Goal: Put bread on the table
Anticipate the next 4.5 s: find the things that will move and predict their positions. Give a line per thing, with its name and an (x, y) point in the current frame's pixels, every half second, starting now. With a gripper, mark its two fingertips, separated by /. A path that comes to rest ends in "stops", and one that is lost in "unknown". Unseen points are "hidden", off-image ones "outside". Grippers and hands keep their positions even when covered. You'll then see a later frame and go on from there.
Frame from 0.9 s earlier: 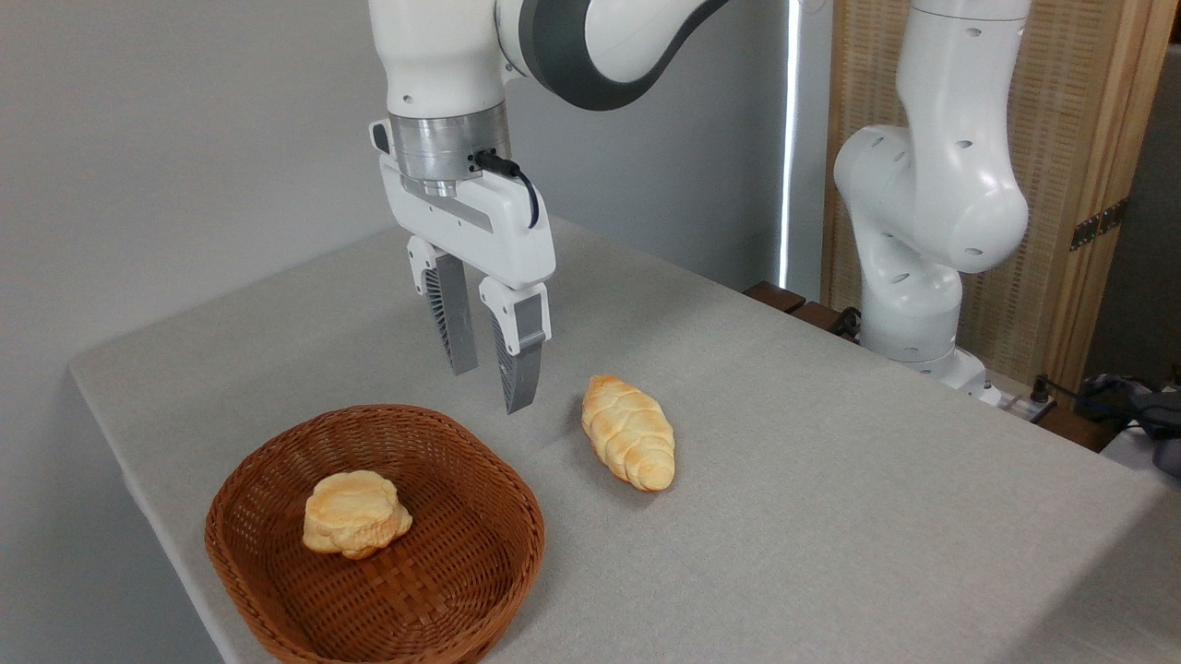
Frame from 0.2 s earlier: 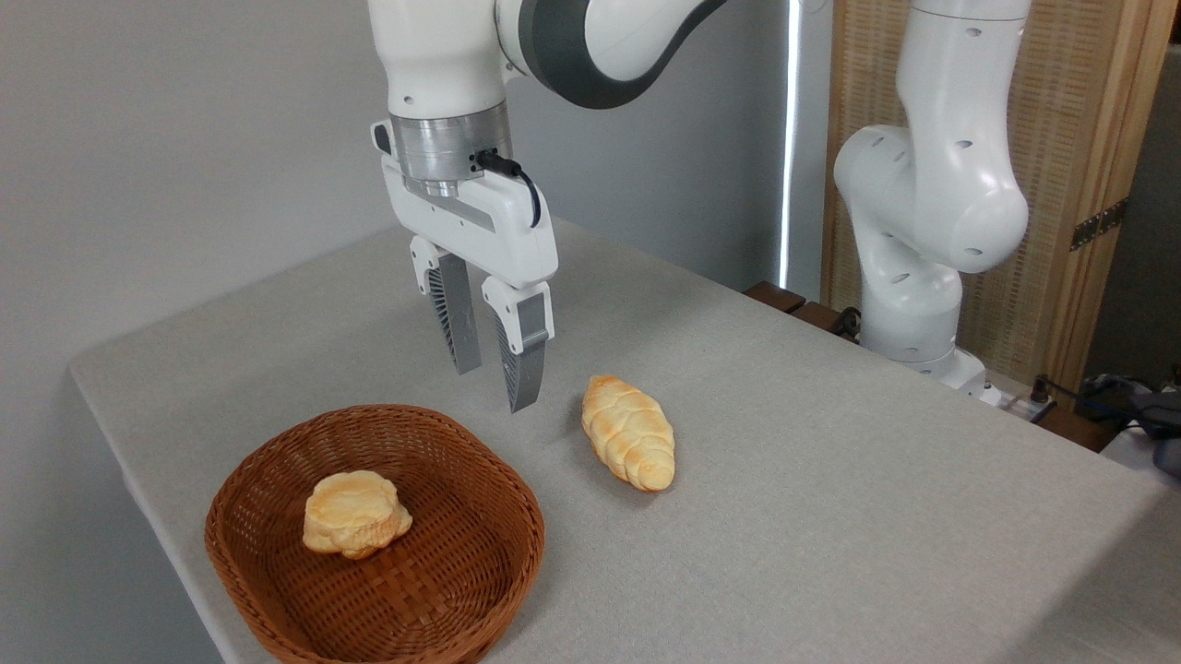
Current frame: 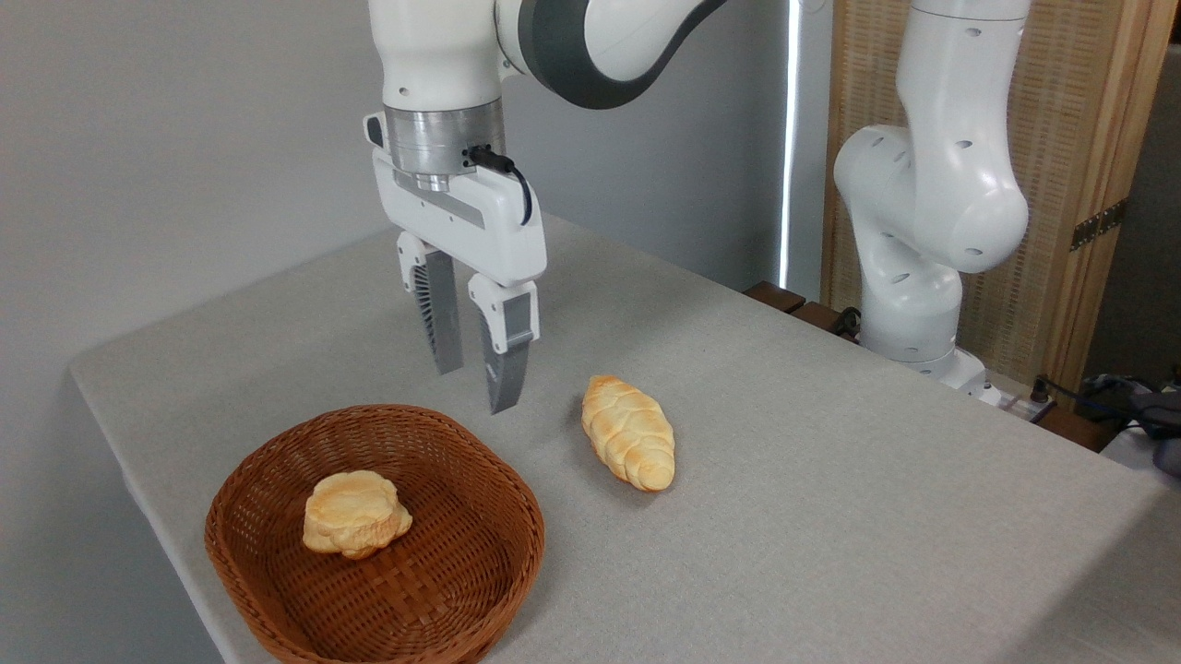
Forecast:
round bread roll: (354, 513) (354, 513) (354, 516) (344, 509) (344, 506) (343, 463) (419, 377) (507, 360) (502, 386) (492, 403)
robot gripper: (450, 371)/(502, 409) (362, 430)/(408, 480) (325, 492)/(367, 542) (334, 498)/(374, 554) (343, 506)/(371, 548) (343, 470)/(363, 496) (420, 384)/(442, 406) (509, 364)/(531, 385) (501, 385)/(525, 407) (474, 366)/(509, 399)

